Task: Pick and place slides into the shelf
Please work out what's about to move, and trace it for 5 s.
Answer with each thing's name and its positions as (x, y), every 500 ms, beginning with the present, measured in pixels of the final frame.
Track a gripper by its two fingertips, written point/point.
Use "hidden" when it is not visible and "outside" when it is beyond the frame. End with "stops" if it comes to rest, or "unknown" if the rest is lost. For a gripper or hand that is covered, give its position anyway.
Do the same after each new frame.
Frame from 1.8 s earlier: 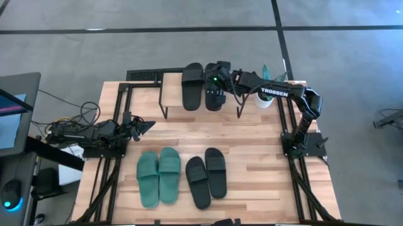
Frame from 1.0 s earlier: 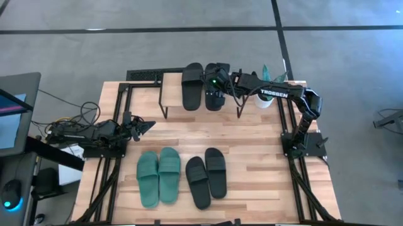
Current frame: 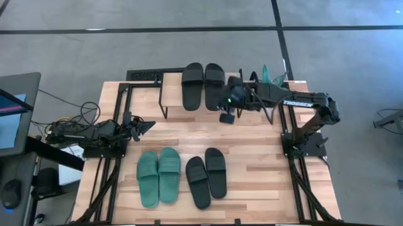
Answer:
black slide sandal: (216, 173) (216, 173) (216, 173) (216, 173) (216, 173) (216, 173) (216, 173) (215, 171) (215, 169) (216, 166) (218, 162)
robot's left gripper: (156, 122)/(156, 122) (156, 124)/(156, 124) (157, 128)/(157, 128) (157, 128)/(157, 128) (157, 130)/(157, 130) stops
robot's right gripper: (219, 102)/(220, 97) (226, 142)/(226, 136) (229, 173)/(230, 167) (222, 177)/(223, 172) (214, 178)/(216, 173) (215, 172)/(216, 167) (216, 171)/(217, 167) (215, 168)/(216, 164) (215, 169)/(216, 166) (215, 159)/(215, 159) (220, 152)/(220, 152)

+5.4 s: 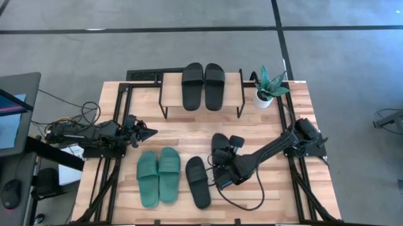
black slide sandal: (221, 158) (224, 146) (222, 137) (223, 133) (224, 129) (225, 126) stops
robot's right gripper: (222, 148)/(222, 148) (227, 139)/(227, 139) (226, 132)/(226, 132) (223, 126)/(223, 126) (224, 122)/(224, 122) (226, 120)/(226, 120) (225, 122)/(226, 120) (227, 124)/(228, 121) (222, 133)/(223, 130) (215, 148)/(216, 145) (215, 148)/(216, 145)

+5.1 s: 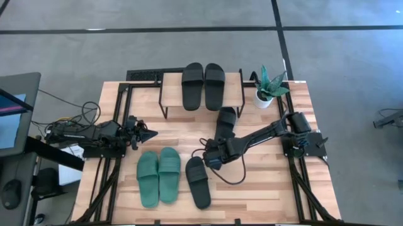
black slide sandal: (225, 126) (225, 125) (225, 122) (228, 116) (230, 110) (230, 107) stops
robot's right gripper: (215, 149)/(216, 146) (219, 145)/(220, 142) (224, 142)/(225, 139) (222, 134)/(222, 134) (228, 129)/(228, 129) (232, 125)/(232, 125) (230, 124)/(230, 124) (229, 123)/(229, 122) (227, 128)/(228, 125) (214, 153)/(215, 150) (206, 172)/(207, 169)

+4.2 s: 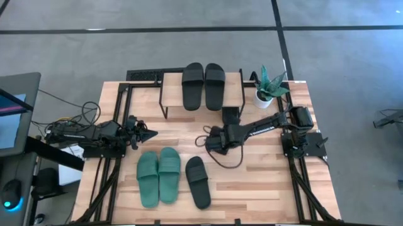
black slide sandal: (198, 182) (198, 182) (198, 182) (198, 182) (198, 182) (198, 182) (198, 182) (198, 182) (197, 176) (196, 174) (195, 173)
robot's right gripper: (224, 133)/(225, 130) (210, 160)/(211, 157) (205, 177)/(205, 174) (199, 183)/(199, 179) (194, 190)/(193, 182) (195, 183)/(195, 173) (199, 181)/(198, 172) (197, 180)/(196, 172) (197, 174)/(196, 170) (198, 170)/(198, 169) (197, 175)/(198, 172)

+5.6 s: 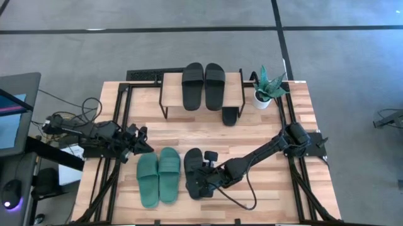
black slide sandal: (195, 173) (195, 173) (195, 173) (195, 173) (195, 173) (195, 173) (195, 173) (197, 174) (204, 155) (213, 134) (213, 133)
robot's left gripper: (153, 151)/(153, 151) (168, 153)/(168, 153) (189, 158)/(189, 158) (206, 161)/(207, 168) (200, 168)/(200, 176) (195, 169)/(195, 177) (192, 163)/(193, 170) (196, 164)/(196, 164) (203, 146)/(203, 146) (213, 125)/(213, 125) (214, 125)/(214, 125)
robot's right gripper: (197, 175)/(197, 170) (197, 157)/(198, 152) (241, 129)/(242, 123) (290, 112)/(288, 106) (307, 100)/(305, 95) (302, 106)/(300, 101) stops

